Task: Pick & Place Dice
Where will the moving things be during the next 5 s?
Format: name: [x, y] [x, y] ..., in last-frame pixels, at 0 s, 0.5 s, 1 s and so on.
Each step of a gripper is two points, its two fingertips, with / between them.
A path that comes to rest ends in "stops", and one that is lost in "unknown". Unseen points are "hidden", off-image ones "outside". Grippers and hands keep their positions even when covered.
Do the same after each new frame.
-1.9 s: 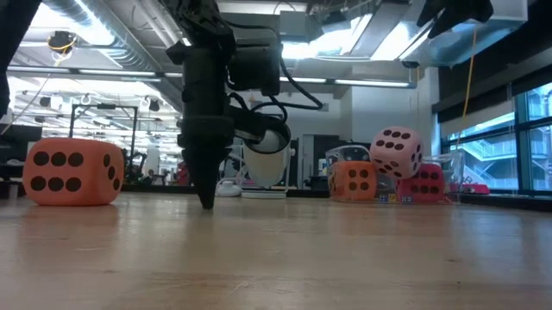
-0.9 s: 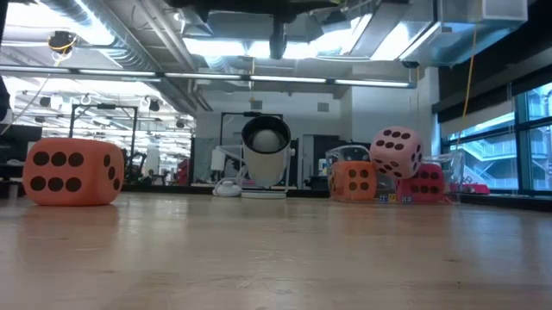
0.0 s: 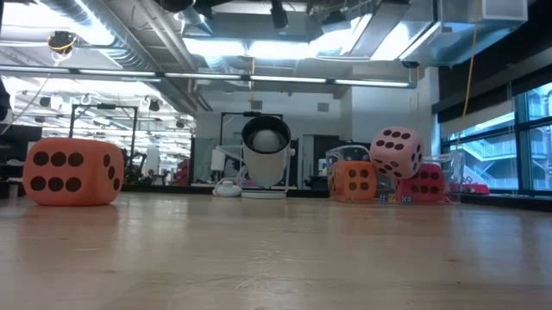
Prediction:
small yellow die: hidden hidden hidden hidden hidden hidden hidden [364, 59] [364, 118] [362, 133] hidden
robot's left gripper: outside outside outside outside outside outside outside [188, 16]/[192, 3] [130, 33]/[133, 23] [80, 35]/[81, 25] [41, 41]/[38, 33]
robot's right gripper: outside outside outside outside outside outside outside [358, 58]/[361, 60] [359, 119]/[362, 120] [357, 142]/[360, 143] [358, 148]/[360, 148]

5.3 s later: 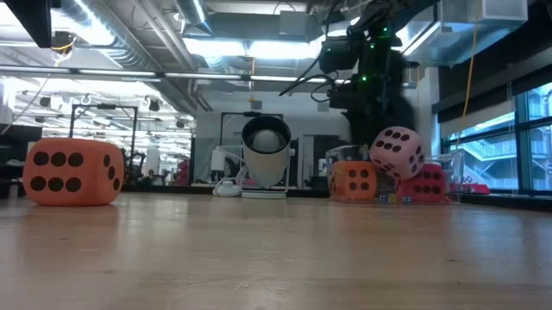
robot's left gripper: [42, 43]/[38, 35] [43, 43]/[40, 35] outside outside outside outside outside outside outside outside outside
robot's right gripper: [357, 148]/[366, 148] [352, 148]/[366, 148] [349, 113]/[358, 114] [349, 88]/[358, 92] [346, 80]/[355, 85] [345, 77]/[355, 82] [345, 77]/[355, 82] [344, 76]/[354, 82] [342, 70]/[352, 77] [344, 31]/[350, 42] outside

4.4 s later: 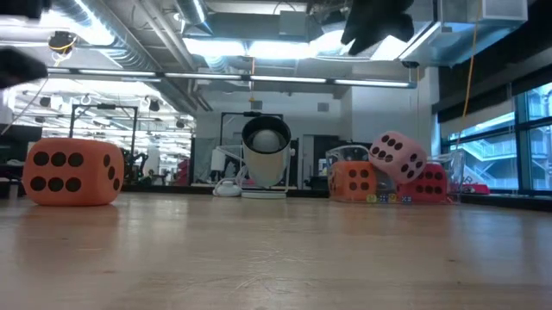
robot's right gripper: [343, 45]/[351, 55] outside outside outside outside outside outside outside outside outside outside

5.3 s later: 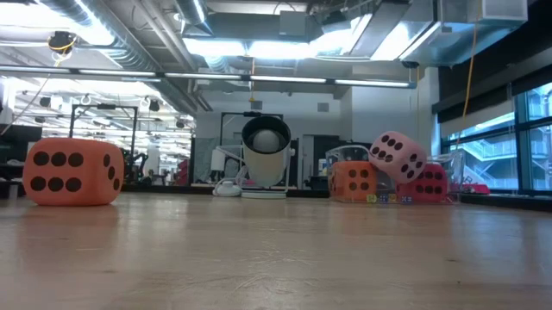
robot's left gripper: outside outside outside outside outside outside outside [106, 58]/[109, 54] [32, 93]/[32, 93] [30, 128]/[30, 128] [37, 145]/[37, 145]
robot's right gripper: outside outside [352, 79]/[354, 81] [357, 141]/[360, 142] [356, 161]/[359, 162] [356, 161]/[359, 162] [347, 156]/[360, 159] [340, 103]/[349, 106] [336, 39]/[339, 42] outside outside

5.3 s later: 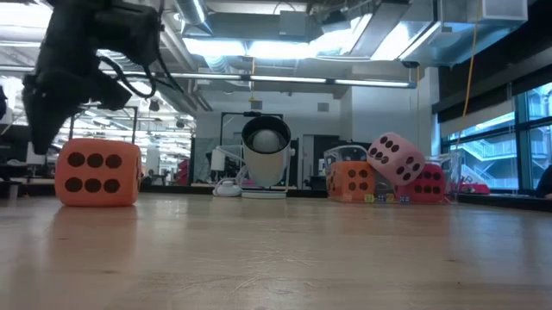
large orange foam die: [98, 172] [161, 174] [243, 176] [309, 178] stops
robot's left gripper: [42, 148]/[42, 148] [121, 174]/[121, 174] [232, 174]/[232, 174] [260, 144]/[261, 143] [235, 22]/[235, 21] outside outside outside outside stops
robot's right gripper: outside outside outside outside outside [277, 38]/[293, 60] [270, 89]/[287, 100] [295, 164]/[308, 159] [299, 177]/[311, 173] [301, 175]/[306, 174] [297, 174]/[304, 174]

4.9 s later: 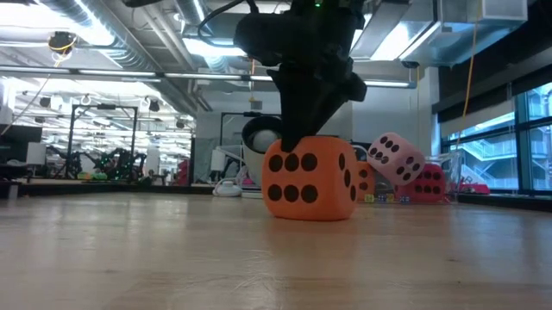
large orange foam die: [310, 178] [338, 179] [345, 179] [345, 179] [345, 179] [345, 179] [345, 179] [345, 179] [334, 171] [323, 162] [314, 155]
robot's right gripper: [297, 175]/[304, 174] [330, 130]/[331, 130] [347, 107]/[349, 108] [331, 89]/[359, 106] [308, 46]/[328, 63] [334, 87]/[347, 93] [350, 108]/[365, 110] [355, 166]/[371, 156] [367, 224]/[385, 203] [352, 219]/[372, 203] [338, 180]/[347, 176]

